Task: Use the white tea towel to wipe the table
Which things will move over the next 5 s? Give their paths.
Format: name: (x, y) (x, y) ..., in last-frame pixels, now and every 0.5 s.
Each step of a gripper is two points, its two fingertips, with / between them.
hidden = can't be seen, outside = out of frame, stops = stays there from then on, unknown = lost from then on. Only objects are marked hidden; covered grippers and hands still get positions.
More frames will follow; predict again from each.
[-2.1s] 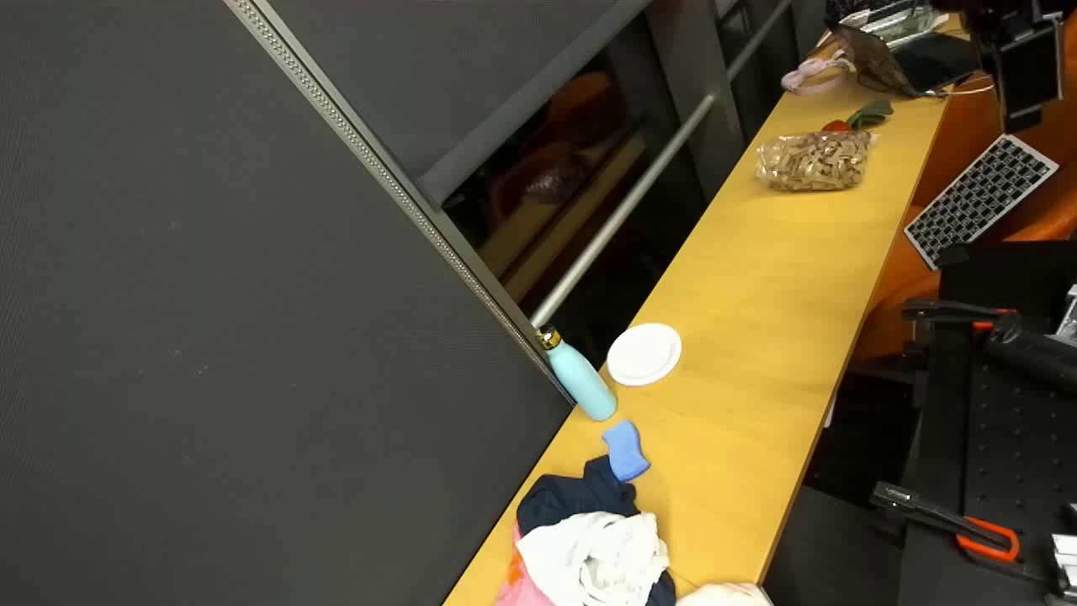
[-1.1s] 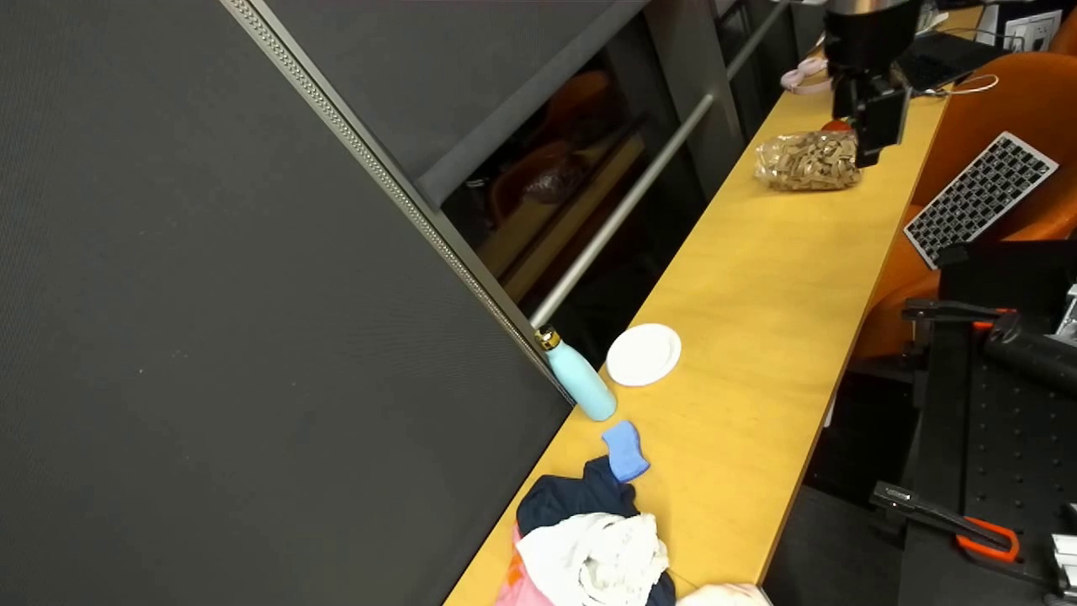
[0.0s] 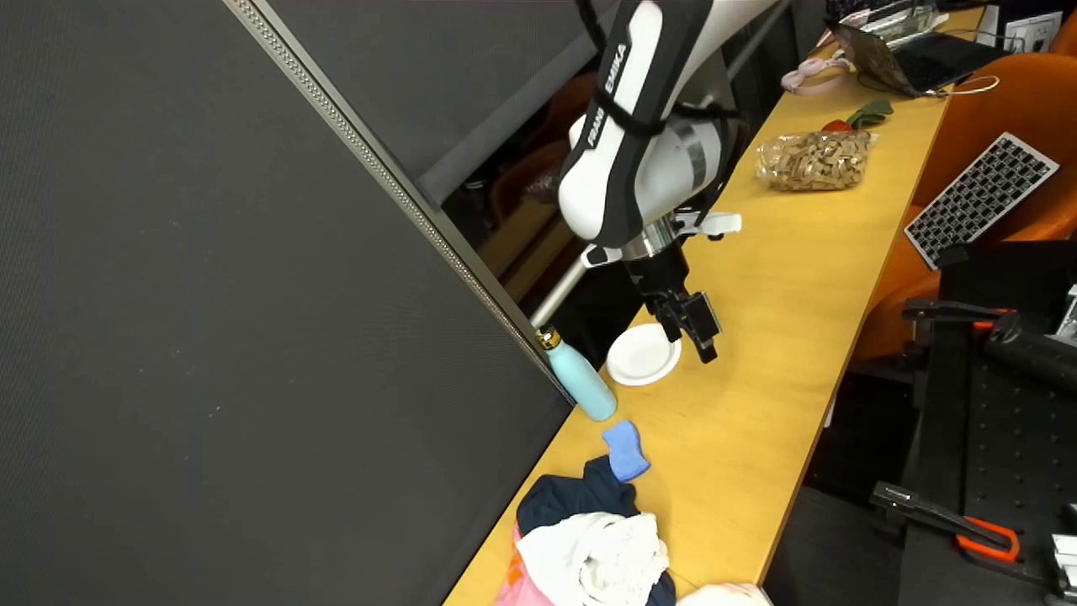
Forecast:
white tea towel: (596, 561) (596, 561) (596, 561) (595, 561) (595, 561) (595, 553) (599, 515) (629, 432) (671, 404) (700, 408) (700, 417)
gripper: (677, 339)/(710, 358) (635, 401)/(671, 419) (576, 462)/(616, 480) (577, 520)/(620, 536) (587, 538)/(612, 547) (581, 515)/(583, 516) (568, 441)/(570, 442) (582, 339)/(584, 340) (646, 302)/(648, 303) (701, 313)/(703, 314) (693, 356)/(695, 357)

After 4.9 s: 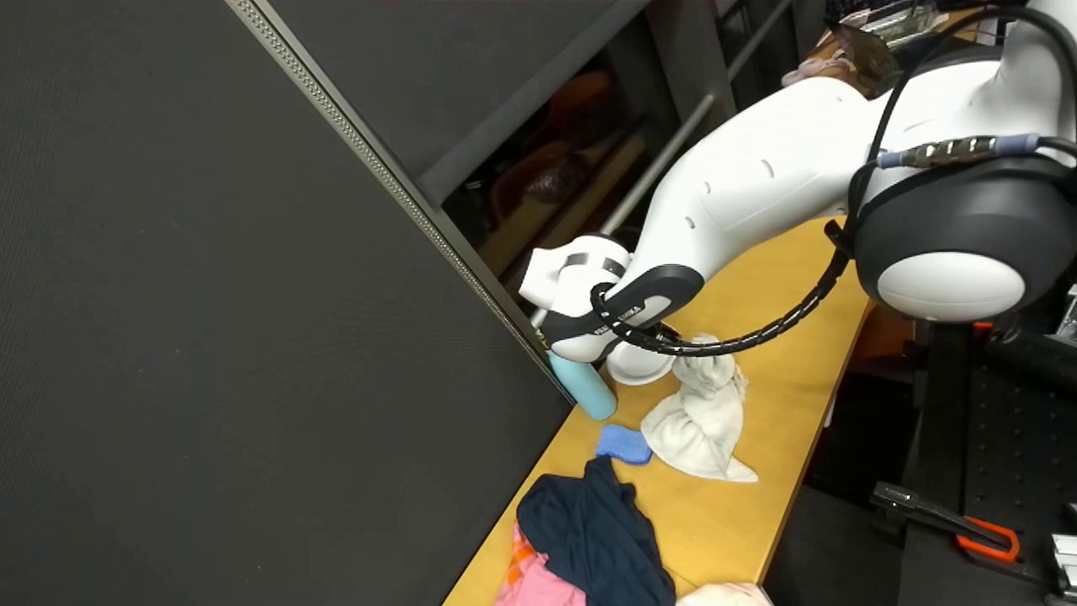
gripper: (696, 349)/(698, 350) (674, 353)/(684, 363) (674, 352)/(686, 363) (615, 334)/(638, 355) (620, 355)/(642, 386) (629, 342)/(655, 386) (677, 368)/(705, 417) (675, 362)/(709, 409) (711, 337)/(750, 380) (726, 317)/(757, 358) (702, 340)/(730, 381)

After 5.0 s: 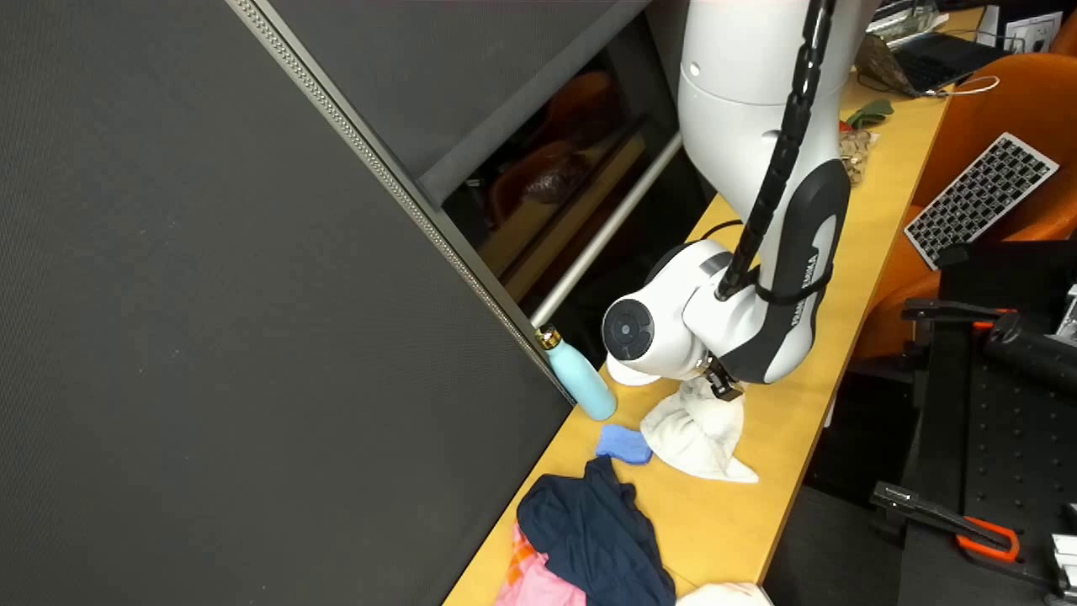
white tea towel: (700, 417) (700, 418) (712, 417) (744, 412) (789, 378) (790, 346) (723, 364) (677, 420) (704, 423) (759, 396) (815, 369)
blue sponge: (623, 444) (623, 444) (624, 444) (627, 443) (628, 443) (628, 443) (628, 443) (623, 451) (627, 456) (637, 458) (647, 461)
small white plate: (644, 353) (644, 353) (644, 353) (644, 353) (644, 353) (644, 353) (630, 357) (614, 361) stops
gripper: (702, 340)/(730, 381) (711, 364)/(723, 382) (726, 383)/(728, 386) (753, 380)/(755, 383) (831, 336)/(833, 339) (841, 305)/(842, 308) (766, 329)/(766, 332) (708, 404)/(708, 407) (715, 451)/(716, 454) (777, 425)/(777, 428) (852, 352)/(852, 355)

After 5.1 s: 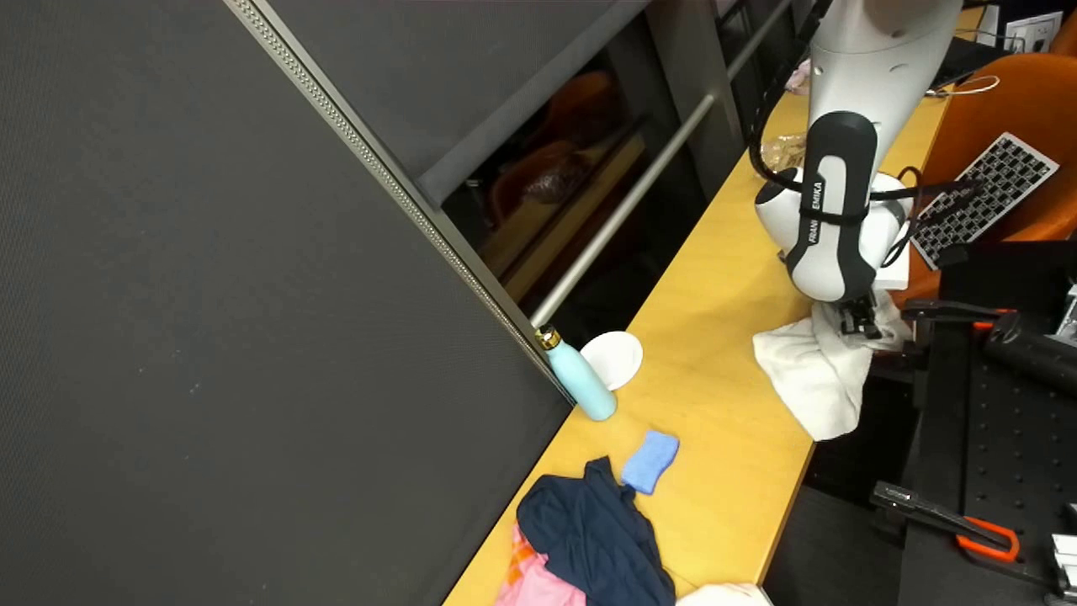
white tea towel: (830, 362) (874, 315) (844, 295) (842, 270) (831, 261) (818, 264) stops
gripper: (877, 334)/(877, 337) (898, 287)/(897, 290) (798, 257)/(796, 260) (796, 208)/(795, 211) (779, 190)/(777, 193) (760, 209)/(757, 213) (777, 192)/(761, 218) (758, 176)/(734, 217) (760, 179)/(736, 219) (718, 175)/(695, 211) (652, 202)/(631, 232)

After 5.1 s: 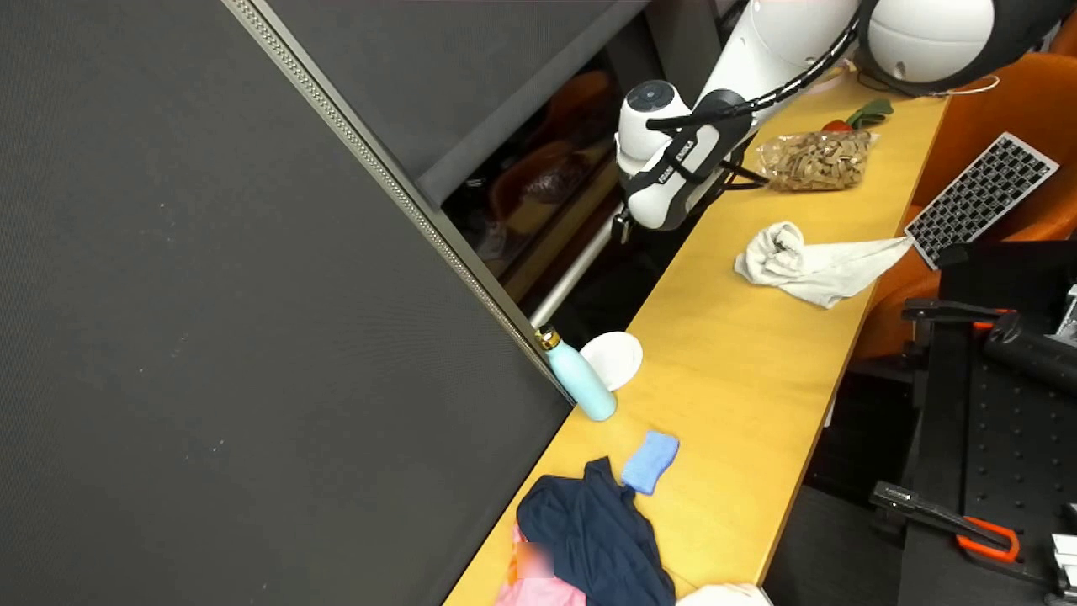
gripper: (646, 210)/(625, 239) (636, 260)/(620, 287) (619, 277)/(607, 305) (621, 292)/(616, 318) (619, 312)/(619, 321) (619, 327)/(619, 328) (625, 338)/(625, 338) (628, 343)/(628, 344) (634, 346)/(634, 346) (640, 345)/(640, 346) (648, 349)/(648, 349)

